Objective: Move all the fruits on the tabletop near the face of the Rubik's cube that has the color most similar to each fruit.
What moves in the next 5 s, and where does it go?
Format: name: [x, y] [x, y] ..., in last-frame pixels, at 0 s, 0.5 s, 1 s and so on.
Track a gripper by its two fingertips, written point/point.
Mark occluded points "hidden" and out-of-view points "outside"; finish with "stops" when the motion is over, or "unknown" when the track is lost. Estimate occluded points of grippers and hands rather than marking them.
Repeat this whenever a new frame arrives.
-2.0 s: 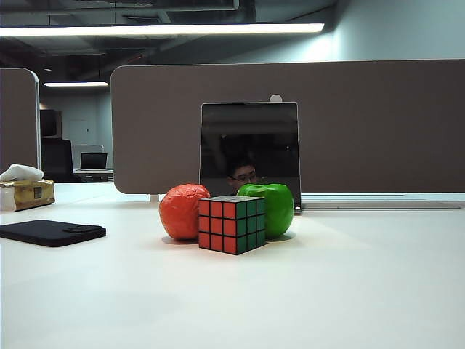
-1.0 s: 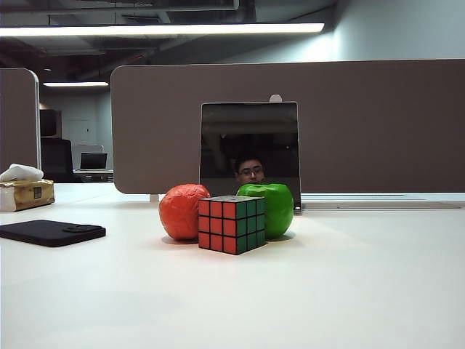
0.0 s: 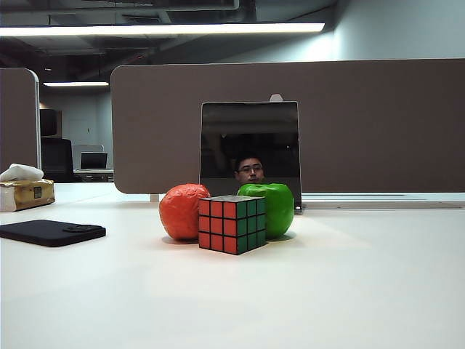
green apple: [265, 212] [265, 212] [265, 212] [265, 212] [265, 212] [265, 212] [265, 212] [265, 212] [265, 212] [275, 213] [287, 216]
robot's left gripper: outside outside [51, 55]/[51, 55] [109, 70]/[109, 70] [112, 66]/[112, 66] [119, 119]/[119, 119] [120, 116]/[120, 116] [120, 116]/[120, 116] [119, 118]/[119, 118] stops
robot's right gripper: outside outside outside [391, 30]/[391, 30] [297, 94]/[297, 94] [275, 147]/[275, 147] [251, 159]/[251, 159] [234, 176]/[234, 176] [240, 190]/[240, 190] [255, 201]/[255, 201] [273, 213]/[273, 213]

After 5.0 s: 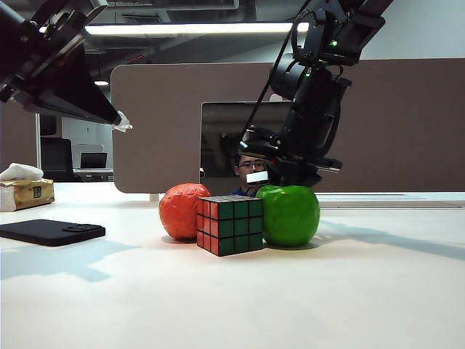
green apple: [287, 216] [293, 219] [295, 220] [296, 221] [298, 225] [295, 229] [294, 230] [267, 230] [245, 231] [239, 231] [239, 231]
robot's left gripper: [118, 121]/[118, 121] [118, 121]/[118, 121] [119, 125]/[119, 125] [125, 159]/[125, 159] [126, 156]/[126, 156] [127, 156]/[127, 156] [127, 156]/[127, 156] [127, 156]/[127, 156] [127, 156]/[127, 156] [127, 155]/[127, 155] [143, 131]/[143, 131]
robot's right gripper: [271, 212]/[271, 212] [290, 222]/[290, 222] [315, 216]/[315, 216] [270, 214]/[270, 214] [300, 230]/[300, 230] [309, 218]/[309, 218] [337, 222]/[337, 222] [323, 214]/[323, 214] [285, 212]/[285, 212] [313, 215]/[313, 215] [281, 195]/[281, 195]

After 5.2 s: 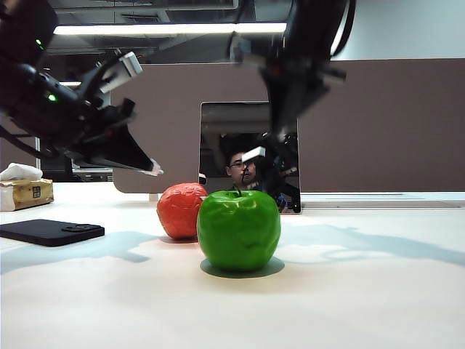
green apple: [239, 231] [239, 231] [239, 231] [239, 231] [241, 232] [244, 233] [246, 233] [246, 233] [248, 234] [252, 234] [252, 234]
wrinkled red-orange fruit: [185, 211] [185, 211] [185, 211] [185, 211] [182, 211] [178, 213] [175, 214] [175, 214] [170, 217] [160, 223] [158, 225]
robot's left gripper: [151, 161]/[151, 161] [185, 136]/[185, 136] [200, 153]/[200, 153] [200, 174]/[200, 174] [197, 189]/[197, 189] [179, 189]/[179, 189] [186, 171]/[186, 171] [189, 175]/[189, 175] [183, 189]/[183, 189] [157, 192]/[157, 191] [138, 203]/[138, 203]
robot's right gripper: [276, 144]/[276, 144] [283, 66]/[283, 66] [279, 63]/[279, 63] [268, 59]/[268, 59] [266, 58]/[266, 58] [268, 59]/[268, 59] [273, 61]/[273, 61] [274, 70]/[274, 70] [276, 101]/[276, 101] [264, 95]/[264, 95] [236, 129]/[236, 129]

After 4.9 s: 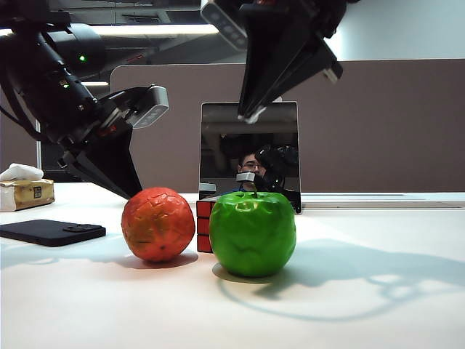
wrinkled red-orange fruit: [158, 225] [156, 225] [153, 227] [153, 227] [153, 227] [153, 227] [153, 227] [161, 226] [178, 224] stops
Rubik's cube: [226, 225] [226, 225] [226, 225] [226, 225] [226, 225] [226, 225] [226, 225] [227, 225] [232, 225] [238, 225] [238, 225]
robot's left gripper: [143, 201]/[143, 201] [128, 201]/[128, 201] [104, 194]/[104, 194] [109, 156]/[109, 156] [90, 186]/[90, 186] [108, 168]/[108, 168] [101, 193]/[101, 193] [118, 196]/[118, 196] [161, 209]/[161, 209] [159, 214]/[159, 214] [154, 150]/[154, 150]
robot's right gripper: [244, 110]/[244, 110] [209, 135]/[209, 135] [183, 172]/[183, 172] [185, 172]/[185, 172] [262, 77]/[262, 77] outside [343, 5]/[343, 5] [338, 10]/[338, 10] [335, 8]/[335, 8] [334, 7]/[334, 7] [284, 82]/[284, 82]

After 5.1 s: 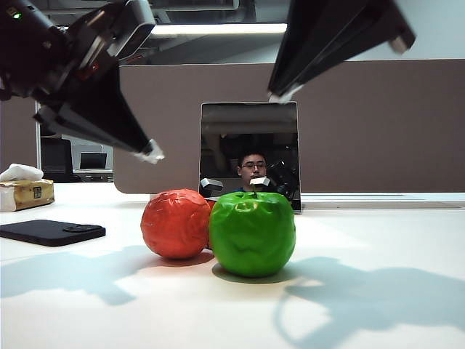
green apple: [252, 234] [252, 234] [252, 234] [252, 234] [252, 234] [254, 234] [259, 232] [268, 229] [275, 227] stops
robot's left gripper: [150, 151]/[150, 151] [143, 155]/[143, 155] [143, 155]/[143, 155] [143, 155]/[143, 155] [143, 155]/[143, 155] [143, 155]/[143, 155] [143, 155]/[143, 155] [143, 155]/[143, 155] [143, 155]/[143, 155] [145, 154]/[145, 154] [136, 101]/[136, 101]
robot's right gripper: [274, 90]/[274, 90] [190, 137]/[190, 137] [199, 190]/[199, 190] [239, 198]/[239, 198] [202, 196]/[202, 196] [221, 232]/[221, 232] [235, 230]/[235, 230] [248, 229]/[248, 229] [261, 228]/[261, 228] stops

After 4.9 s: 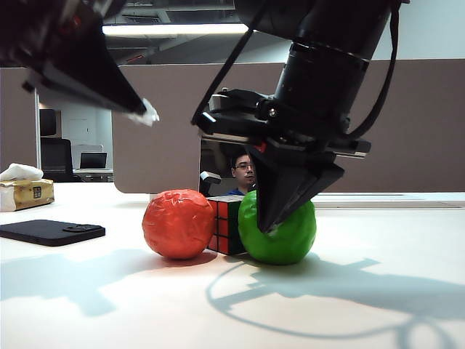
robot's left gripper: [143, 113]/[143, 113] [113, 75]/[113, 75] [106, 71]/[106, 71] [101, 58]/[101, 58] outside outside outside outside outside outside outside
robot's right gripper: [262, 229]/[262, 229] [263, 229]/[263, 229] [268, 146]/[268, 146] [407, 70]/[407, 70] outside outside outside outside outside outside outside

